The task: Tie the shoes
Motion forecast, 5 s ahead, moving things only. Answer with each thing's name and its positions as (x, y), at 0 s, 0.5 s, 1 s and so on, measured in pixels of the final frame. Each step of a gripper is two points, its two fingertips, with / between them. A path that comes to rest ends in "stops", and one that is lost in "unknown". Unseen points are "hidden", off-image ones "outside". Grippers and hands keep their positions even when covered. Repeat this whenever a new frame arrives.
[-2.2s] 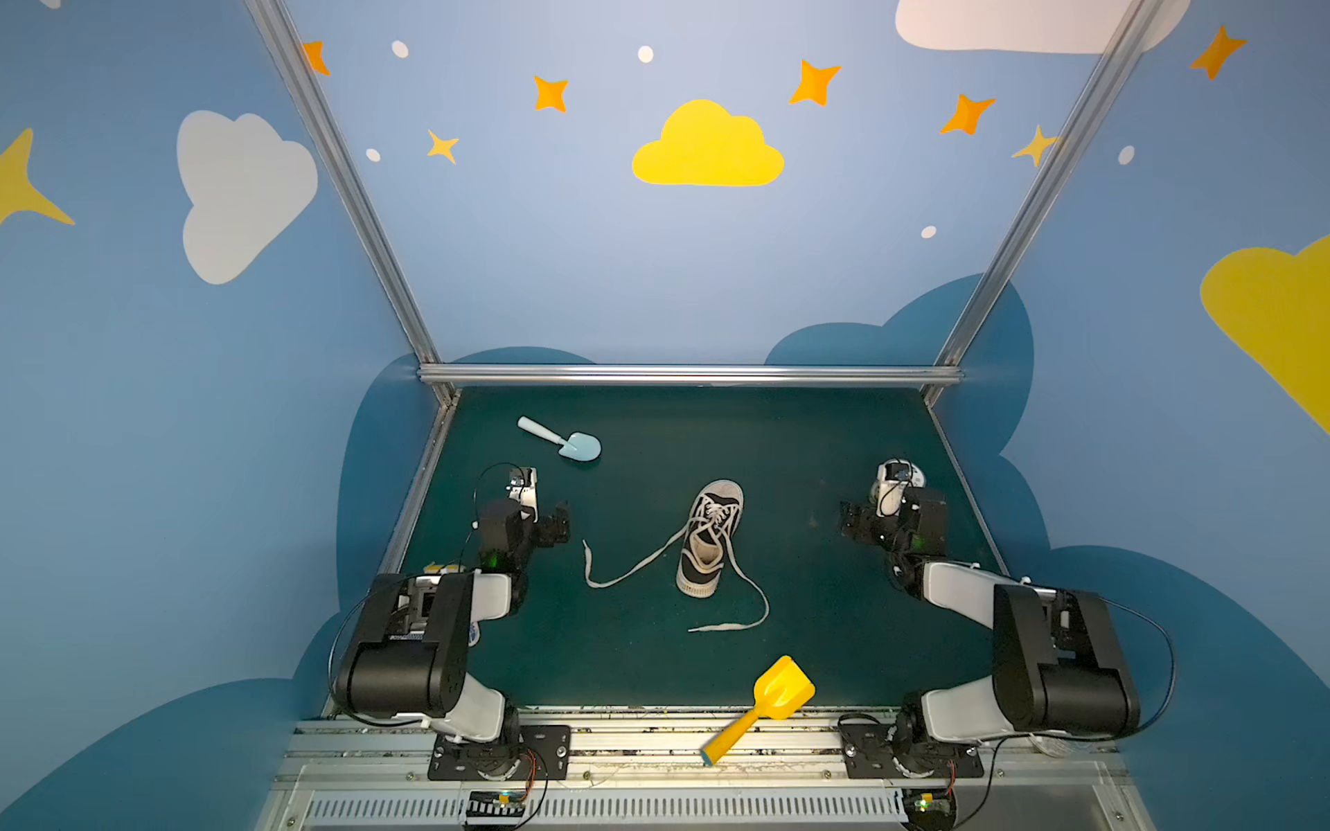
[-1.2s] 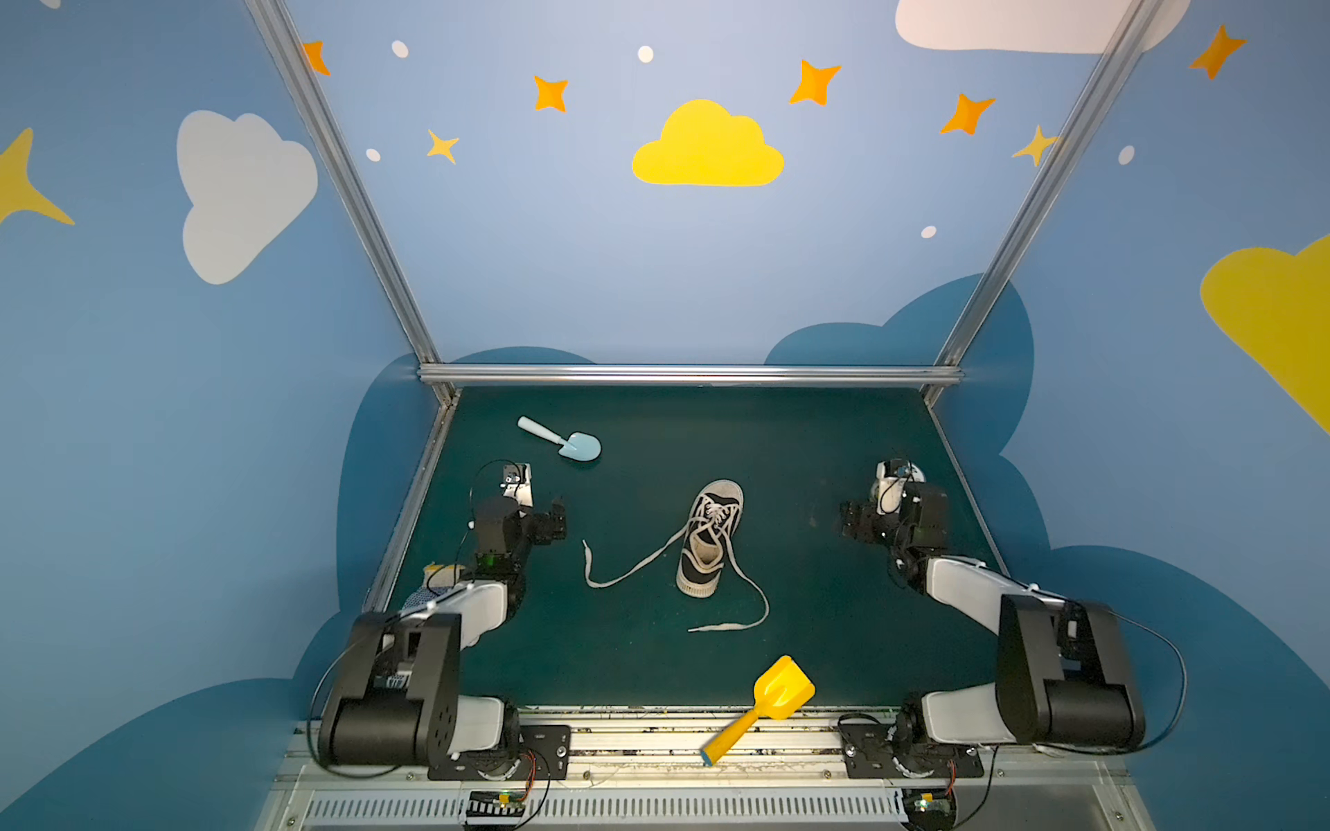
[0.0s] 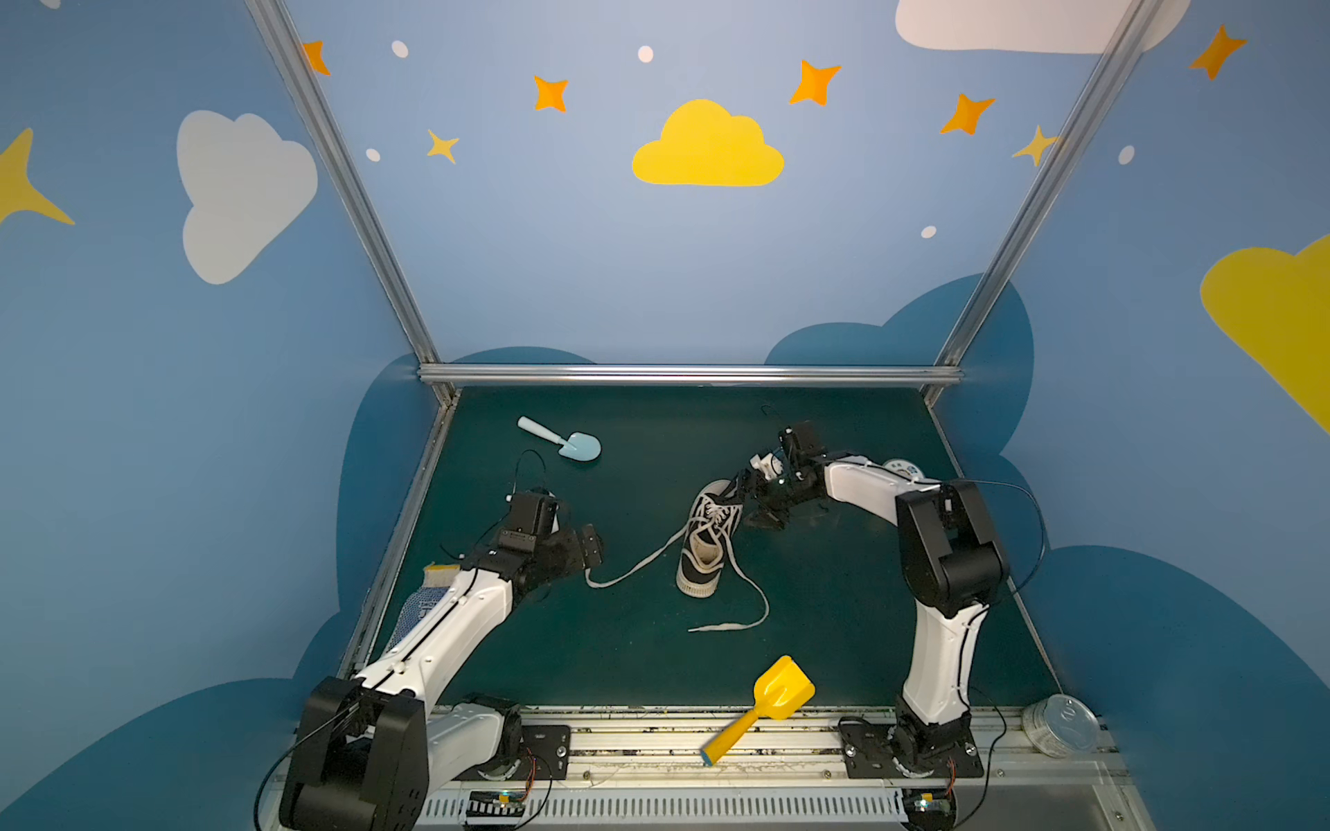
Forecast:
left gripper: (594, 532)/(598, 559) (593, 536)/(597, 565) (592, 543)/(596, 572) (591, 550)/(595, 578) (590, 555)/(593, 582) (588, 561)/(590, 586) stops
right gripper: (727, 492)/(738, 513) (719, 494)/(732, 511) (743, 538)/(753, 556) (759, 571)/(766, 586) (764, 582)/(770, 590) (769, 592)/(775, 594) (724, 532)/(731, 534) (684, 480)/(690, 482) (666, 484)/(672, 486) (643, 491)/(649, 494) (633, 474)/(639, 478)

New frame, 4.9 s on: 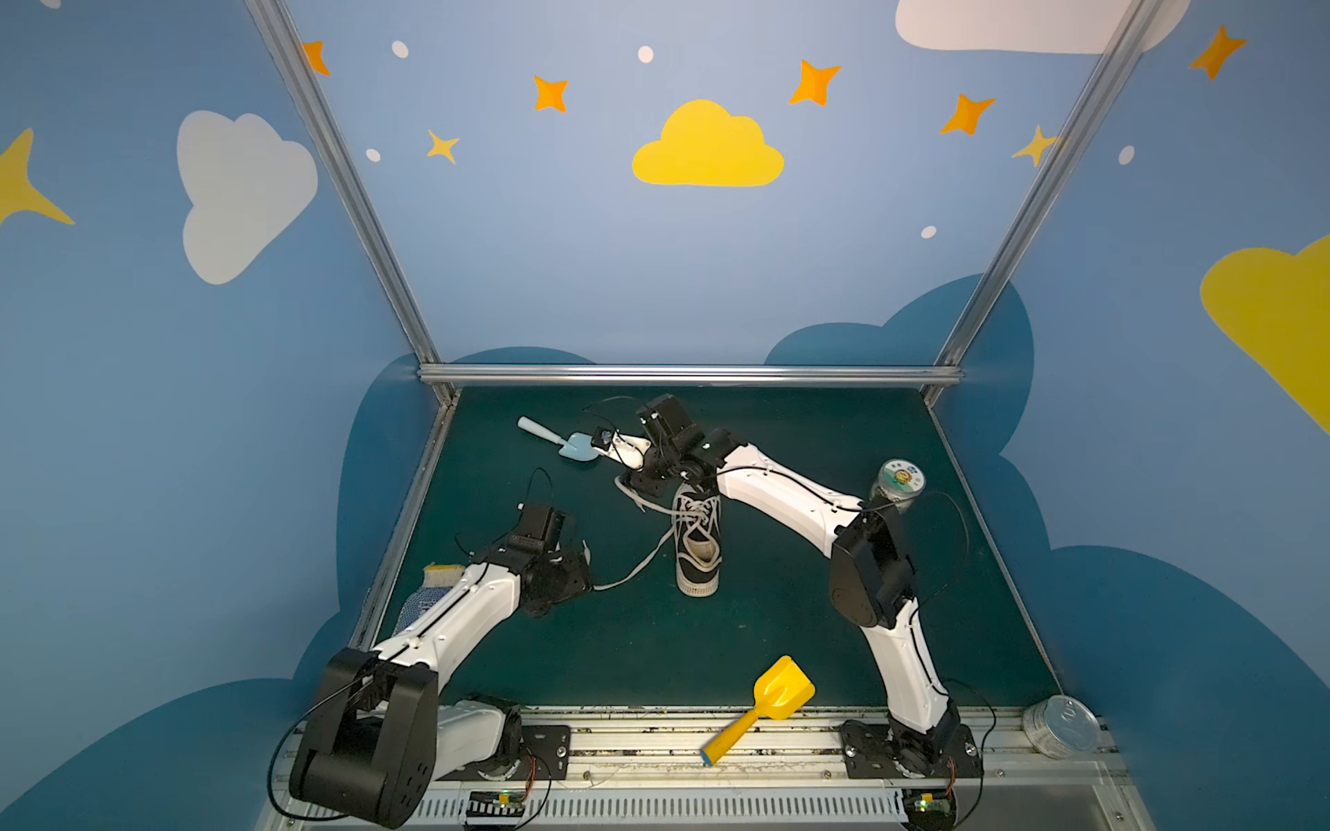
left gripper: (586, 567)/(588, 590) (587, 567)/(590, 590) (588, 567)/(592, 590) (590, 567)/(594, 590) (590, 569)/(591, 588) (589, 572)/(586, 583) (594, 565)/(589, 571) (658, 517)/(652, 521) (750, 443)/(744, 445) (823, 544)/(817, 546) (835, 584)/(823, 590)
right gripper: (628, 480)/(634, 484) (645, 471)/(651, 475) (651, 476)/(657, 480) (640, 448)/(646, 453) (648, 440)/(657, 448) (669, 446)/(682, 457) (723, 440)/(739, 458) (790, 448)/(802, 468) (867, 453)/(875, 476) (902, 451)/(908, 476) (902, 451)/(908, 476)

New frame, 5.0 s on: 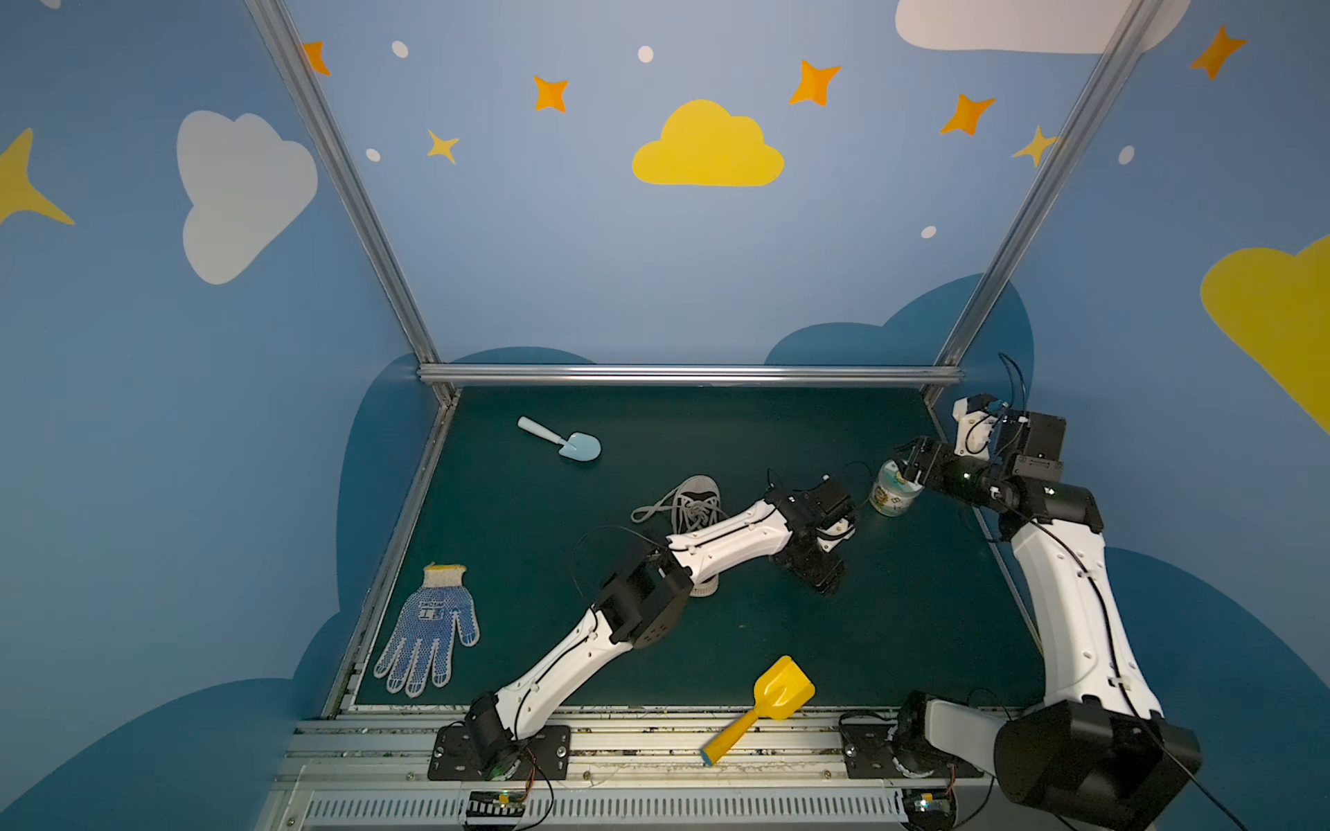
left gripper: (835, 584)/(823, 590) (812, 505)/(800, 519) (709, 482)/(700, 501) (648, 509)/(642, 530) (648, 513)/(644, 537) (650, 514)/(644, 539) (648, 517)/(642, 542) (644, 519)/(638, 545) (643, 519)/(636, 546) (647, 518)/(641, 544) (664, 514)/(659, 538)
right gripper: (902, 451)/(908, 476) (894, 470)/(902, 492) (798, 509)/(808, 521) (777, 536)/(790, 548) (778, 552)/(794, 568) (783, 579)/(802, 592) (788, 596)/(808, 603) (791, 600)/(809, 604) (790, 596)/(803, 600) (787, 581)/(794, 584) (758, 532)/(763, 538)

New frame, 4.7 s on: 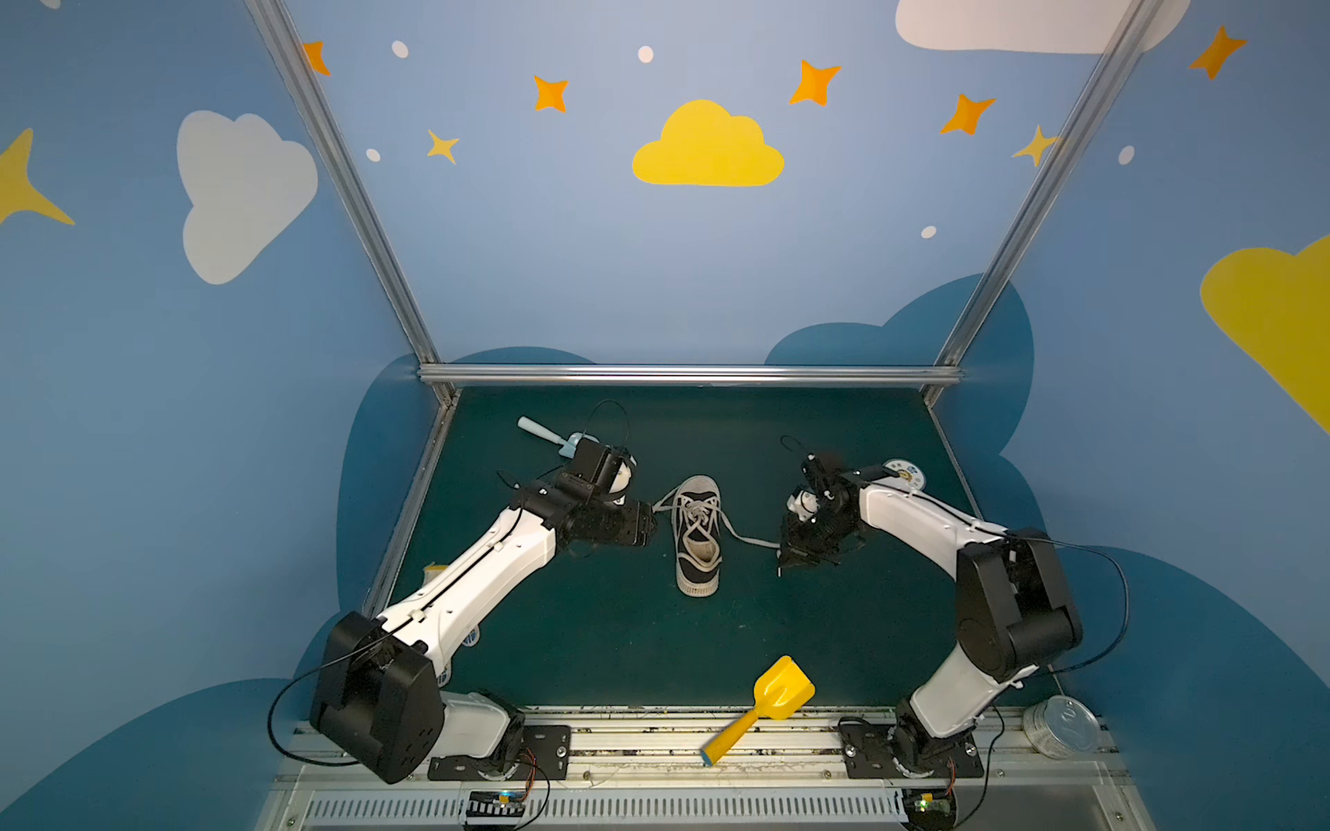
left gripper: (655, 515)/(648, 540) (673, 513)/(669, 536) (688, 517)/(684, 532) (692, 519)/(688, 530) (693, 519)/(689, 529) stops
right gripper: (779, 551)/(785, 557) (739, 516)/(743, 522) (716, 504)/(720, 510) (711, 508)/(715, 514) (708, 510)/(713, 517) (706, 512)/(710, 518) stops

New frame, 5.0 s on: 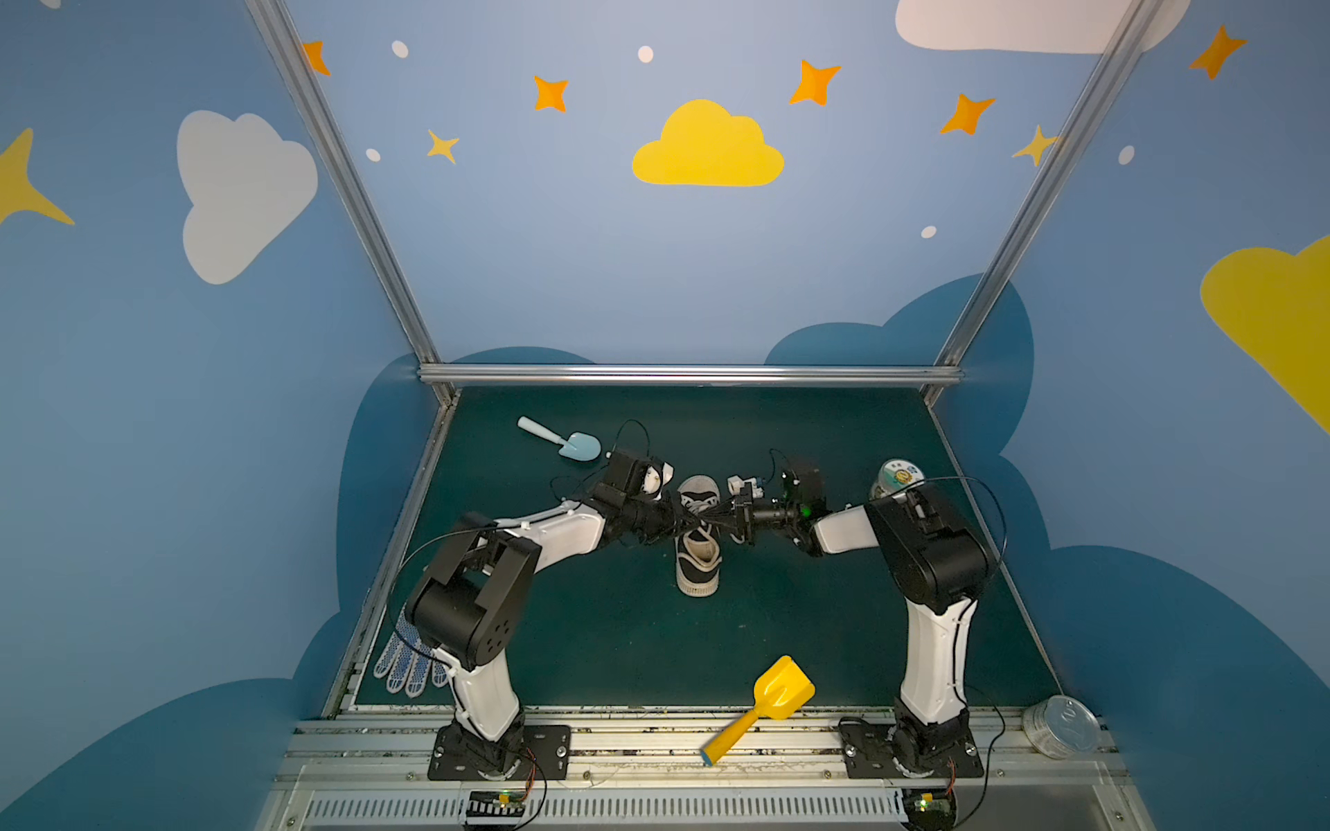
left gripper: (700, 515)/(698, 528) (697, 517)/(695, 531) (694, 518)/(692, 533) (692, 520)/(690, 533) (689, 521)/(687, 531) (686, 519)/(684, 527) (687, 490)/(685, 497) (692, 464)/(690, 470) (694, 470)/(691, 476) (681, 490)/(674, 497) (669, 511)/(658, 517)
right gripper: (696, 513)/(700, 521) (698, 512)/(702, 520) (700, 512)/(704, 521) (703, 513)/(707, 524) (704, 513)/(708, 525) (705, 514)/(710, 528) (719, 506)/(725, 521) (725, 494)/(732, 509) (706, 488)/(716, 500) (706, 484)/(714, 494) (705, 481)/(711, 488)

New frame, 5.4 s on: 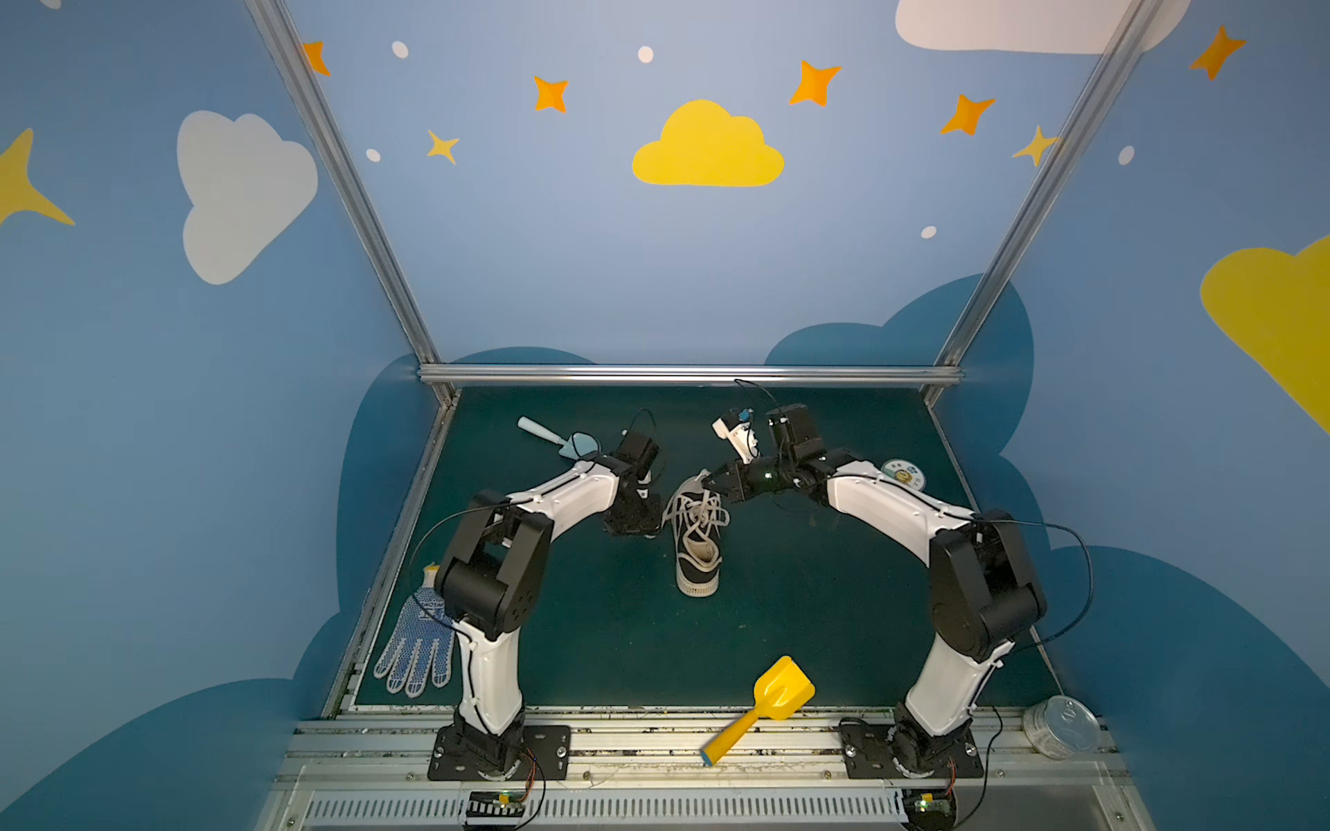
left gripper: (659, 528)/(644, 534) (658, 529)/(645, 532) (651, 521)/(641, 524) (637, 510)/(628, 514) (622, 503)/(614, 507) (622, 503)/(614, 508) (619, 507)/(611, 511) (615, 514)/(607, 519) (611, 514)/(602, 518) (604, 521)/(593, 526) (590, 532)/(572, 538)
right gripper: (705, 478)/(709, 484) (711, 476)/(715, 482) (724, 475)/(728, 481) (758, 477)/(762, 484) (816, 484)/(819, 492) (852, 492)/(853, 500) (871, 513)/(871, 521) (882, 533)/(882, 541) (888, 539)/(888, 547) (884, 534)/(884, 544) (869, 511)/(869, 526)

